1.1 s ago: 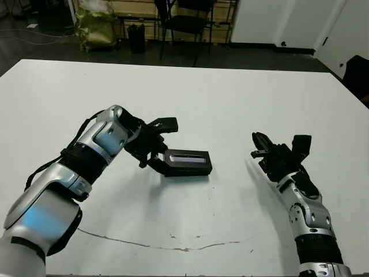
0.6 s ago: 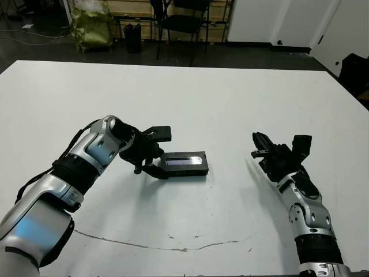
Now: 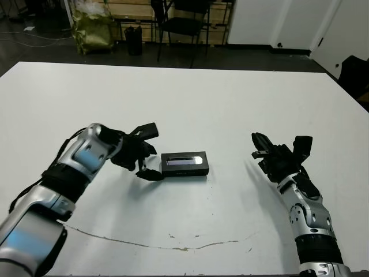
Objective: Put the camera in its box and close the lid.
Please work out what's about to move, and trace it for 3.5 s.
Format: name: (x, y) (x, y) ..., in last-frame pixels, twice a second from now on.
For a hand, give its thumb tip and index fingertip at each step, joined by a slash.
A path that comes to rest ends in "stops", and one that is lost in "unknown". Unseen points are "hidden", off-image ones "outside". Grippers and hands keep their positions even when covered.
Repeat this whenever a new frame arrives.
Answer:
hand on the left: (138, 174)/(163, 177) (130, 155)/(155, 147) (128, 143)/(144, 118) (139, 146)/(134, 107) (150, 156)/(136, 118) (150, 156)/(137, 118) (134, 148)/(118, 110) (121, 145)/(94, 113)
hand on the right: (253, 156)/(253, 133) (251, 154)/(251, 130) (240, 153)/(238, 127) (219, 157)/(215, 128) (205, 166)/(198, 141) (204, 168)/(200, 144) (246, 142)/(246, 113) (256, 147)/(272, 125)

